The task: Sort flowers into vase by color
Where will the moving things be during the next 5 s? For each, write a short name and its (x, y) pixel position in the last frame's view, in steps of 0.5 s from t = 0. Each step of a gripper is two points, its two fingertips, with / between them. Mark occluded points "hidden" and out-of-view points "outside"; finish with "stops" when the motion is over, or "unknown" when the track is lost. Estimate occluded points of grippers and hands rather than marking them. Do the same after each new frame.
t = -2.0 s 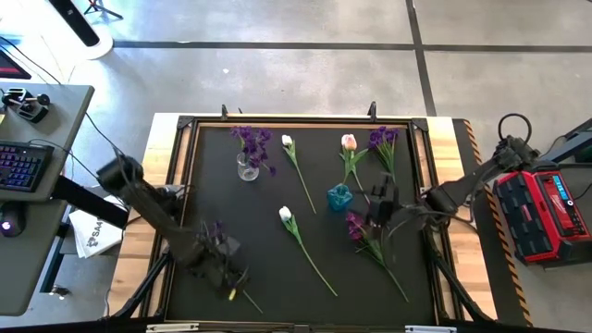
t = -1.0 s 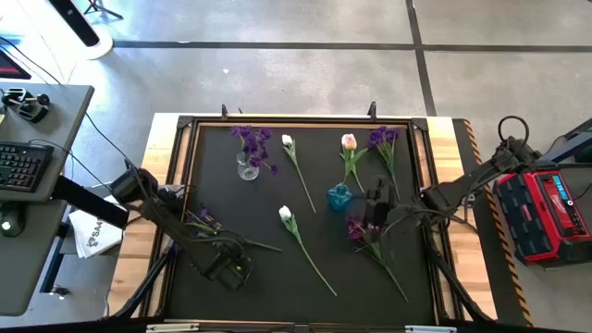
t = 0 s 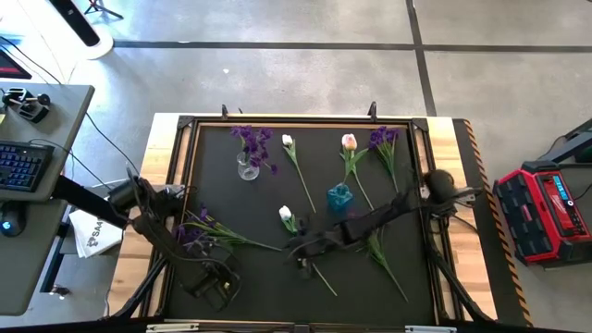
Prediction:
purple flower bunch: (219, 234) (220, 236) (221, 232) (222, 233) (225, 232) (225, 232) (226, 229) (229, 223) (230, 224) (230, 225) (229, 230)
left gripper: (212, 264)/(226, 274) (213, 263)/(226, 272) (214, 260)/(228, 269) (213, 261)/(226, 270) (213, 259)/(226, 268) (213, 264)/(226, 273) (213, 253)/(227, 263) (222, 253)/(236, 262) (214, 257)/(231, 265) (205, 261)/(227, 269) (203, 270)/(225, 277)
right gripper: (285, 246)/(301, 226) (287, 241)/(298, 230) (292, 240)/(300, 237) (291, 237)/(299, 234) (290, 237)/(298, 234) (291, 240)/(299, 237) (292, 233)/(301, 230) (296, 239)/(303, 236) (329, 245)/(338, 240) (363, 252)/(373, 245) (359, 264)/(370, 256)

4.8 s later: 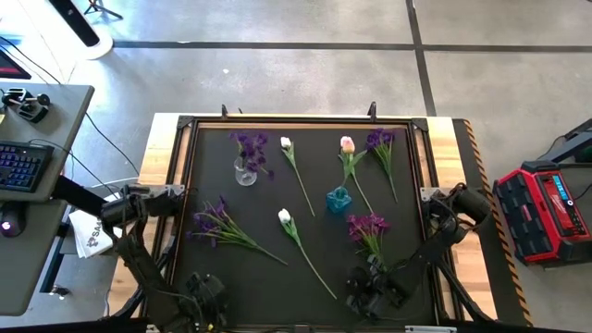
purple flower bunch: (229, 230) (229, 230) (229, 230) (229, 230) (229, 230) (229, 230) (229, 231) (228, 232) (225, 244) stops
left gripper: (196, 275)/(218, 281) (216, 259)/(238, 269) (227, 254)/(247, 259) (233, 254)/(252, 249) (240, 253)/(256, 240) (242, 252)/(255, 241) (246, 248)/(251, 245) (246, 247)/(248, 247) (229, 255)/(232, 255) (226, 260)/(228, 260) (226, 260)/(229, 260)
right gripper: (364, 262)/(374, 256) (349, 269)/(364, 254) (345, 274)/(365, 255) (346, 276)/(371, 258) (348, 278)/(377, 260) (346, 278)/(377, 260) (349, 279)/(379, 260) stops

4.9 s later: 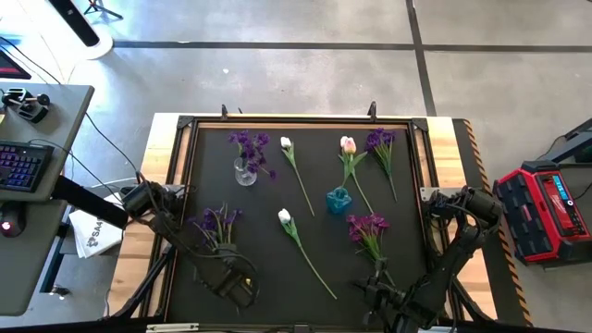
purple flower bunch: (223, 247) (228, 247) (234, 247) (240, 242) (245, 236) (246, 236) (248, 233) (243, 207) (239, 184) (237, 185) (257, 198)
left gripper: (226, 260)/(228, 260) (228, 259)/(231, 259) (230, 258)/(233, 259) (233, 252)/(236, 254) (235, 246)/(238, 248) (236, 246)/(239, 248) (240, 241)/(243, 243) (242, 218)/(244, 220) (243, 200)/(245, 202) (240, 211)/(242, 213) (261, 212)/(262, 215)
right gripper: (352, 282)/(381, 262) (352, 283)/(381, 262) (352, 284)/(380, 263) (339, 286)/(364, 262) (323, 285)/(345, 259) (328, 291)/(348, 265) (330, 294)/(350, 267) (330, 294)/(351, 268) (329, 294)/(351, 268) (323, 290)/(342, 265) (326, 290)/(336, 288)

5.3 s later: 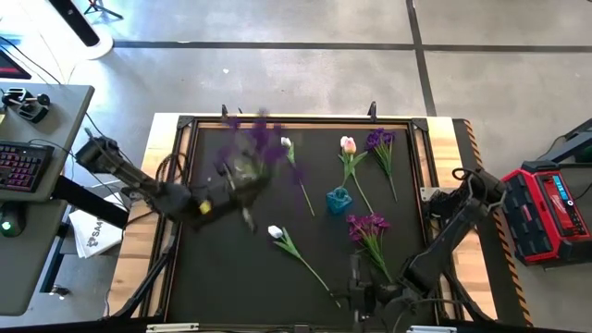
purple flower bunch: (250, 162) (217, 120) (220, 129) (222, 137) (223, 143) (224, 148) (224, 153) (228, 147) (228, 151) stops
left gripper: (265, 179)/(267, 181) (223, 150)/(226, 152) (226, 152)/(229, 154) (230, 154)/(232, 157) (231, 157)/(233, 160) (232, 160)/(234, 163) (233, 163)/(235, 166) (238, 159)/(240, 162) (236, 163)/(239, 166) (223, 155)/(233, 173) (233, 177)/(240, 196)
right gripper: (329, 295)/(337, 293) (323, 287)/(332, 285) (331, 254)/(351, 243) (339, 222)/(371, 202) (336, 219)/(372, 198) (331, 223)/(368, 204) (326, 227)/(364, 210) (327, 230)/(364, 212) (327, 234)/(363, 215) (329, 239)/(362, 219) (328, 246)/(356, 224)

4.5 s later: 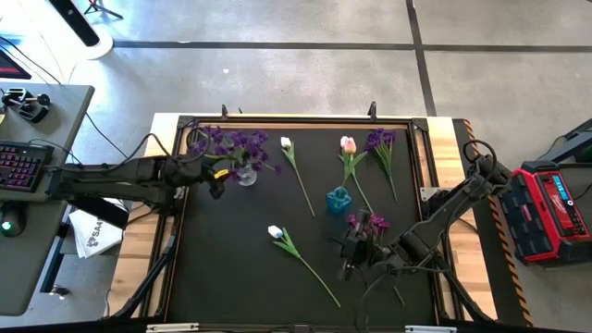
white tulip: (299, 257) (299, 257) (299, 257) (299, 257) (299, 257) (301, 256) (310, 251) (323, 223) (337, 190) (346, 164) (333, 176)
left gripper: (223, 155)/(233, 173) (233, 177)/(240, 196) (243, 199)/(246, 219) (253, 221)/(253, 242) (248, 202)/(253, 228) (250, 200)/(254, 224) (251, 200)/(255, 222) (249, 199)/(258, 216) (245, 197)/(261, 209) (242, 193)/(264, 200) (234, 183)/(260, 193)
right gripper: (329, 239)/(362, 219) (328, 246)/(356, 224) (327, 253)/(350, 228) (327, 260)/(344, 232) (300, 265)/(314, 243) (304, 260)/(309, 255) (317, 254)/(320, 250) (328, 226)/(330, 222) (337, 192)/(339, 189) (342, 167)/(344, 164) (332, 179)/(334, 177)

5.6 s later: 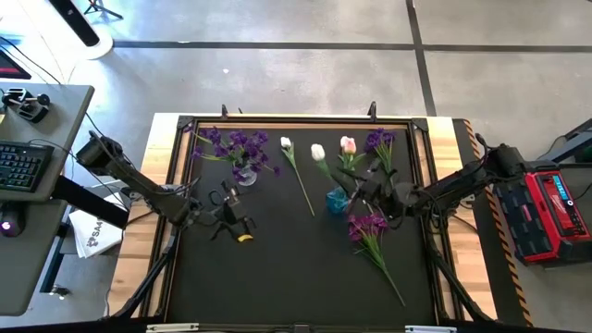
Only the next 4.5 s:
magenta flower bunch: (374, 249) (374, 249) (374, 249) (374, 249) (374, 249) (347, 255) (314, 263) (303, 250) stops
left gripper: (228, 180)/(255, 190) (229, 181)/(256, 190) (229, 182)/(257, 192) (229, 185)/(258, 196) (228, 187)/(260, 199) (238, 199)/(261, 207) (251, 213)/(262, 216) (254, 232)/(259, 236) (279, 225)/(282, 230) (300, 236)/(302, 243)
right gripper: (333, 179)/(339, 168) (346, 195)/(353, 176) (351, 218)/(364, 200) (352, 246)/(375, 219) (361, 255)/(379, 239) (349, 263)/(358, 254) (330, 272)/(332, 268) (308, 250)/(309, 246) (310, 246)/(311, 242) (310, 245)/(311, 241)

